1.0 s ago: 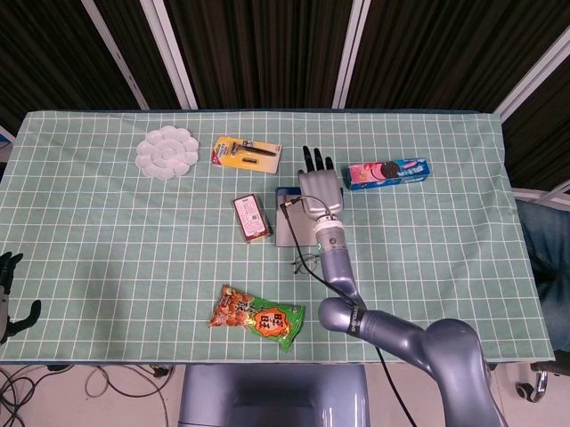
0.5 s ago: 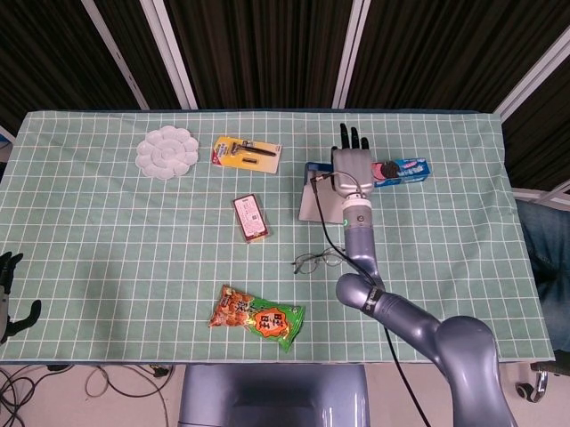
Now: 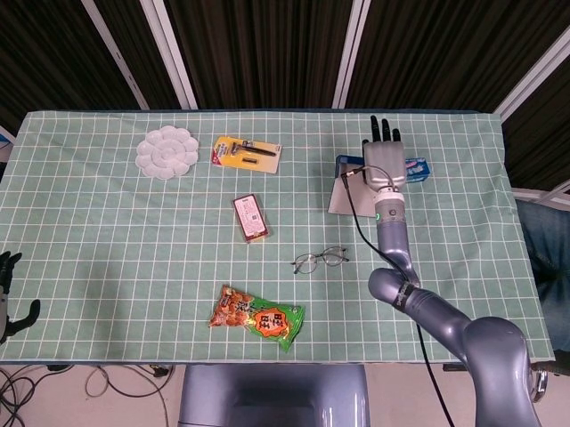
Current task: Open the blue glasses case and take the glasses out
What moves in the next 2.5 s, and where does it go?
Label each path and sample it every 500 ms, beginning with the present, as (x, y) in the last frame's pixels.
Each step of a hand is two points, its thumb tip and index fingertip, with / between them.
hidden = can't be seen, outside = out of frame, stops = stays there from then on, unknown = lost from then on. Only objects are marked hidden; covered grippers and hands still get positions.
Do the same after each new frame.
blue glasses case with grey lining: (362, 187) (378, 196) (376, 206) stops
left robot hand: (37, 301)/(20, 254) (36, 301)/(20, 254) (36, 301)/(20, 254) (34, 296)/(16, 250) (34, 292)/(15, 244) (36, 290)/(17, 242)
right robot hand: (367, 171)/(365, 141) (379, 181)/(376, 148) (376, 201)/(374, 156) (402, 208)/(407, 156) (446, 239)/(457, 185) (466, 278)/(477, 223)

